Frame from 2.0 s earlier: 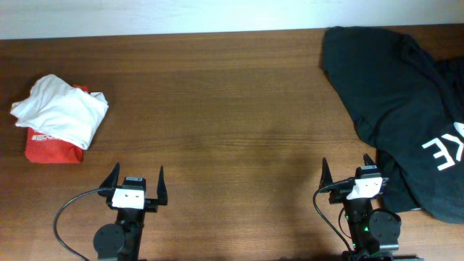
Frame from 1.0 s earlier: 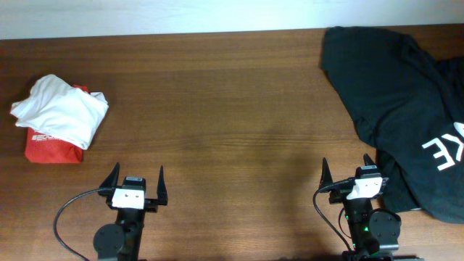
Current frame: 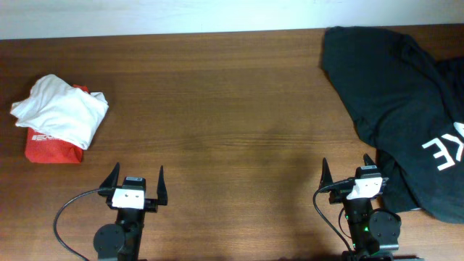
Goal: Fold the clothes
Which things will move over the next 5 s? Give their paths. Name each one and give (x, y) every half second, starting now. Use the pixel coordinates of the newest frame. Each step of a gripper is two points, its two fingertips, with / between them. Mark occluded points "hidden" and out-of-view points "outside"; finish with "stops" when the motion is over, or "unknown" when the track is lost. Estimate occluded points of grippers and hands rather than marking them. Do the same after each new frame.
dark Nike T-shirt: (412, 118) (412, 118) (412, 118) (412, 118) (412, 118) (412, 118) (412, 118) (412, 118) (412, 117) (396, 106) (333, 107)
robot's left gripper: (116, 164)/(156, 166) (117, 164)/(156, 166) (118, 153)/(158, 156) (127, 126)/(164, 129) (128, 118)/(165, 121) (128, 116)/(164, 120) stops
robot's right gripper: (325, 159)/(363, 155) (325, 159)/(363, 156) (327, 150)/(365, 148) (329, 138)/(368, 137) (364, 130)/(402, 141) (368, 130)/(399, 140) (369, 137)/(389, 143) (375, 138)/(382, 140) (379, 143)/(380, 143) (333, 110)/(333, 110) (217, 90)/(226, 87)

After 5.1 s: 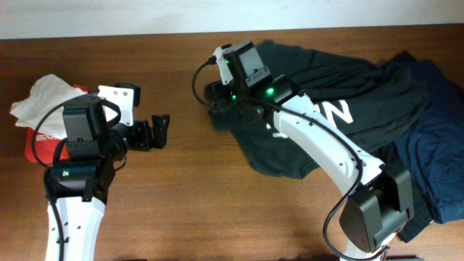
dark Nike T-shirt: (318, 107) (318, 107) (313, 106) (304, 105) (218, 84) (214, 88) (210, 92) (204, 98) (196, 106) stops
robot's left gripper: (127, 113)/(164, 117) (168, 118)/(199, 126) (210, 122)/(236, 130) (205, 98)/(205, 98) (132, 86)/(161, 80) (199, 126)/(227, 120) (214, 133)/(218, 131) (158, 154)/(158, 154) (119, 157)/(130, 145) (161, 184)/(189, 167) (174, 188)/(198, 166)
robot's right gripper: (206, 94)/(232, 84) (314, 98)/(351, 100) (346, 111)/(384, 119) (346, 112)/(384, 120) (347, 112)/(385, 120) (347, 113)/(385, 121) (347, 114)/(385, 122) (347, 113)/(385, 121) (349, 115)/(387, 123) (348, 116)/(386, 125) (344, 117)/(381, 127)

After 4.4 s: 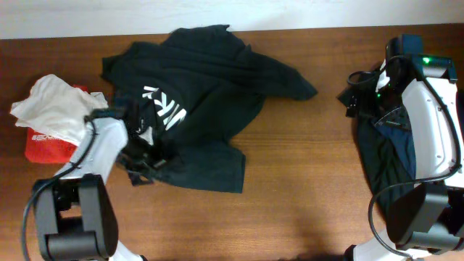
dark Nike T-shirt: (196, 106) (196, 106) (196, 106) (193, 109) (182, 115) (179, 117) (181, 118) (187, 120) (189, 121) (191, 122) (206, 96)
robot's left gripper: (148, 175)/(176, 158) (175, 191)/(200, 170) (168, 182)/(189, 162) (163, 182)/(163, 182) (104, 186)/(104, 186) (93, 190)/(93, 190) (93, 190)/(93, 190) (93, 189)/(93, 189) (93, 189)/(93, 189) (92, 189)/(92, 189) (77, 141)/(77, 141)
robot's right gripper: (350, 116)/(388, 125) (345, 117)/(382, 127) (344, 116)/(380, 127) (344, 116)/(380, 127) (301, 115)/(332, 119) (264, 126)/(286, 123) (290, 103)/(291, 103) (291, 115)/(322, 121) (279, 120)/(303, 125) (295, 123)/(295, 123) (328, 87)/(328, 87)

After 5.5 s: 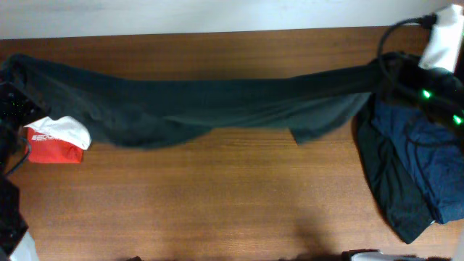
dark Nike T-shirt: (199, 104) (219, 120) (221, 62) (214, 6) (236, 102) (234, 108) (232, 115) (231, 115) (231, 110) stops
robot's left gripper: (18, 72)/(18, 72) (36, 46)/(36, 46) outside outside (145, 124)/(145, 124) (130, 164)/(130, 164) (106, 180)/(106, 180) (120, 139)/(120, 139) (130, 108)/(130, 108) (125, 117)/(150, 106) (157, 130)/(179, 128)
robot's right gripper: (389, 68)/(390, 68) (392, 42)/(393, 42) outside (399, 8)/(399, 8) (353, 131)/(353, 131) (353, 182)/(354, 182) (361, 183)/(361, 183) (347, 133)/(347, 134) (339, 110)/(343, 111) (329, 124)/(350, 130) (336, 149)/(342, 151)

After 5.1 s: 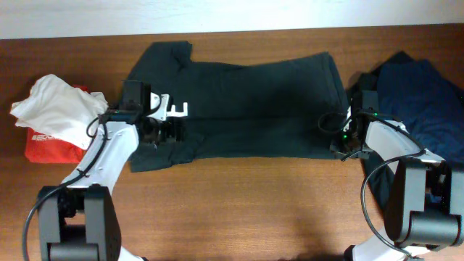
robot's left gripper: (163, 132)/(183, 130) (170, 150)/(190, 152) (180, 149)/(180, 149) (167, 114)/(190, 118) (119, 145)/(146, 140) (136, 155)/(155, 148) (146, 142)/(146, 142) (126, 120)/(146, 112) (118, 138)/(138, 130) (120, 147)/(120, 147) (89, 152)/(102, 148)

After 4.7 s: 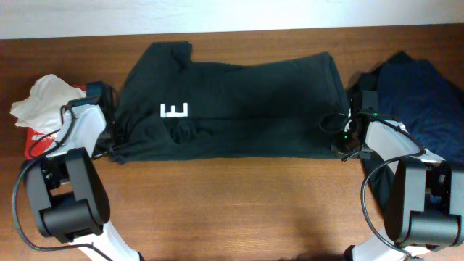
dark Nike T-shirt: (230, 109) (228, 111) (228, 111) (228, 111) (228, 111) (228, 111) (225, 116) (226, 124) stops
robot's left gripper: (105, 151)/(105, 151) (89, 152)/(107, 145) (111, 166)/(125, 160) (111, 166)/(123, 161) (118, 163)/(120, 162) (111, 164)/(111, 164) (88, 167)/(88, 167) (105, 184)/(105, 184) (84, 182)/(106, 169) (118, 142)/(140, 134) (131, 146)/(153, 139)
robot's right gripper: (339, 150)/(345, 151) (339, 149)/(345, 150) (339, 150)/(345, 151) (339, 150)/(345, 152) (339, 150)/(345, 152) (339, 150)/(345, 152) (339, 151)/(345, 152) (344, 181)/(344, 181) (342, 164)/(358, 169) (334, 133)/(353, 139) (324, 130)/(335, 135)

